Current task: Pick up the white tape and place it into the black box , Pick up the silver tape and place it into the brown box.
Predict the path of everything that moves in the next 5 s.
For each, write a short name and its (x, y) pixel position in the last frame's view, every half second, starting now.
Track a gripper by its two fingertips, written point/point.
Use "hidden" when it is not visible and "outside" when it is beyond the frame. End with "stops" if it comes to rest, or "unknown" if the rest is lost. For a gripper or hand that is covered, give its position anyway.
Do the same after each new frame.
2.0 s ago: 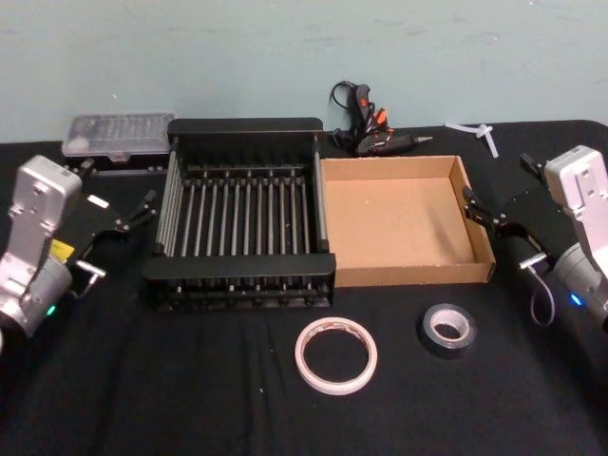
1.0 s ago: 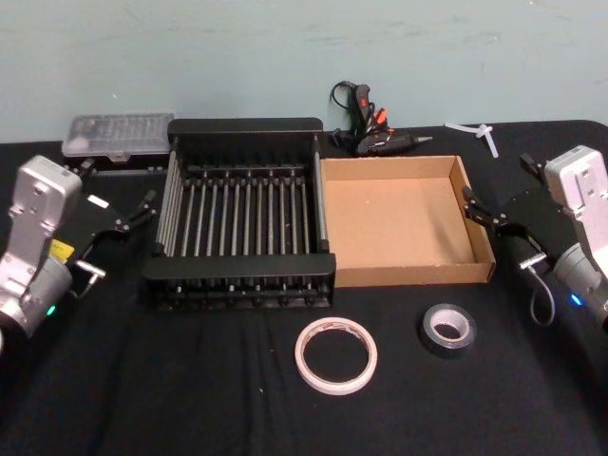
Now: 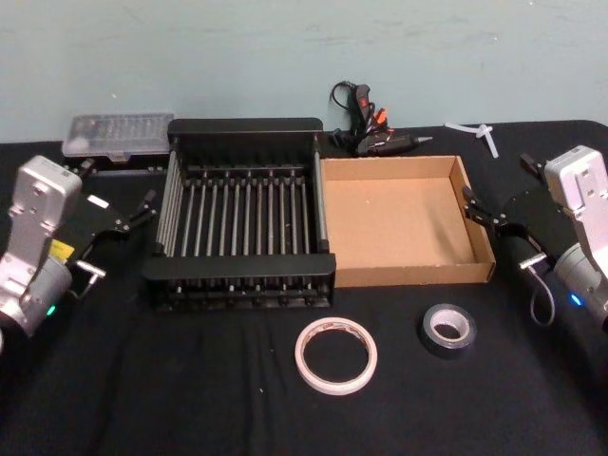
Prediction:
robot's right gripper: (467, 183)/(522, 155) (467, 183)/(522, 155) (467, 182)/(521, 155) (463, 192)/(516, 167) (453, 223)/(504, 196) (458, 256)/(508, 229) (460, 293)/(510, 265) (454, 314)/(502, 287) (449, 315)/(496, 289) stops

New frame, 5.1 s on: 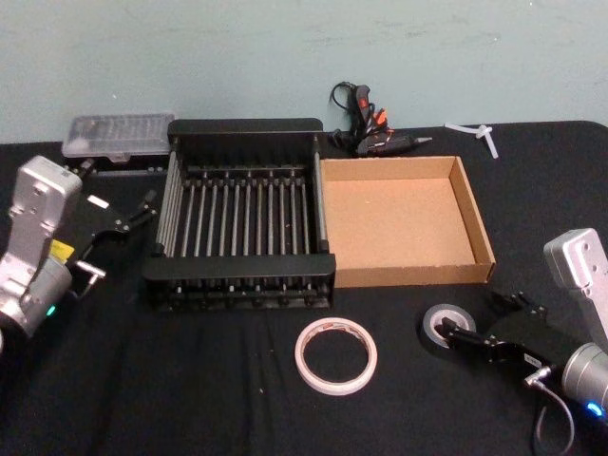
silver tape roll: (447, 332) (450, 332) (454, 332) (452, 313) (450, 289) (447, 266) (436, 241) (424, 216) (411, 190) (404, 193) (398, 202)
robot's right gripper: (446, 316)/(493, 291) (448, 314)/(490, 292) (459, 308)/(479, 297) (467, 305)/(475, 301) (463, 296)/(471, 292) (461, 244)/(468, 239) (450, 189)/(458, 185) (431, 157)/(440, 153) (421, 160)/(429, 157) (412, 179)/(419, 177) (405, 185)/(413, 182)

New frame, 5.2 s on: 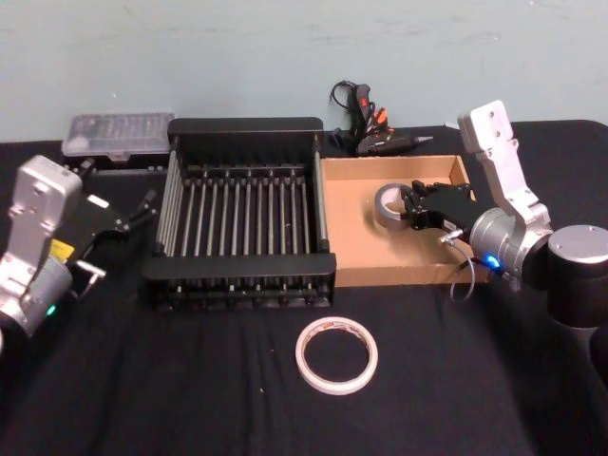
silver tape roll: (396, 206) (405, 214) stops
robot's right gripper: (406, 185)/(413, 182) (398, 186)/(420, 177) (388, 190)/(430, 173) (386, 191)/(432, 173) (385, 190)/(431, 172) (392, 189)/(439, 167) (400, 232)/(446, 204) (390, 294)/(435, 261) (371, 328)/(415, 292) (349, 342)/(392, 305) (337, 343)/(378, 306)

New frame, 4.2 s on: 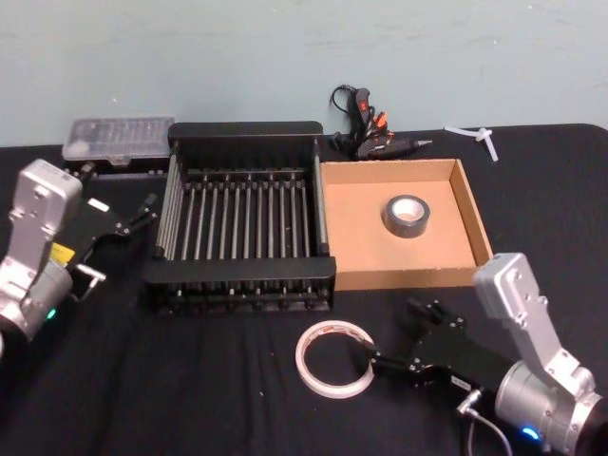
robot's right gripper: (363, 334)/(407, 298) (343, 344)/(384, 307) (335, 341)/(377, 304) (332, 334)/(375, 298) (331, 338)/(373, 302) (332, 341)/(373, 304) (334, 338)/(371, 306) (344, 329)/(361, 314) (353, 325)/(357, 321) (353, 323)/(358, 319) (357, 310)/(361, 305)

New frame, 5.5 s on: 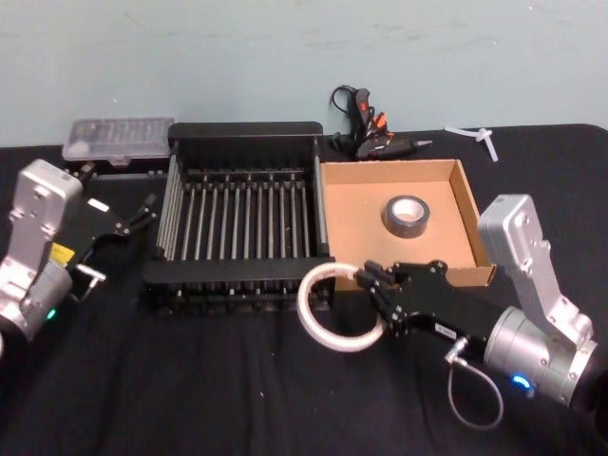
white tape roll: (342, 307) (328, 256) (304, 211) (280, 180) (262, 180) (256, 192) (261, 205) (267, 222) stops
robot's right gripper: (360, 263)/(365, 258) (348, 216)/(353, 212) (325, 173)/(330, 170) (303, 146)/(309, 143) (280, 152)/(285, 149) (278, 164)/(283, 161) (274, 165)/(285, 159) (262, 170)/(293, 152) (256, 174)/(302, 147) (287, 142)/(336, 118) (374, 122)/(427, 104)

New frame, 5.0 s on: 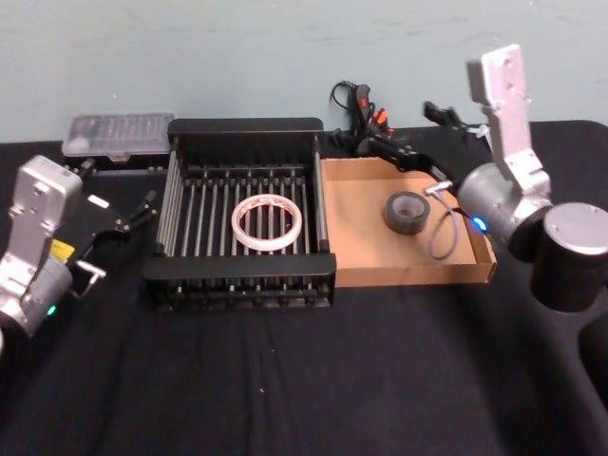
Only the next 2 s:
robot's right gripper: (374, 122)/(427, 104) (421, 155)/(475, 138) (430, 175)/(483, 160) stops

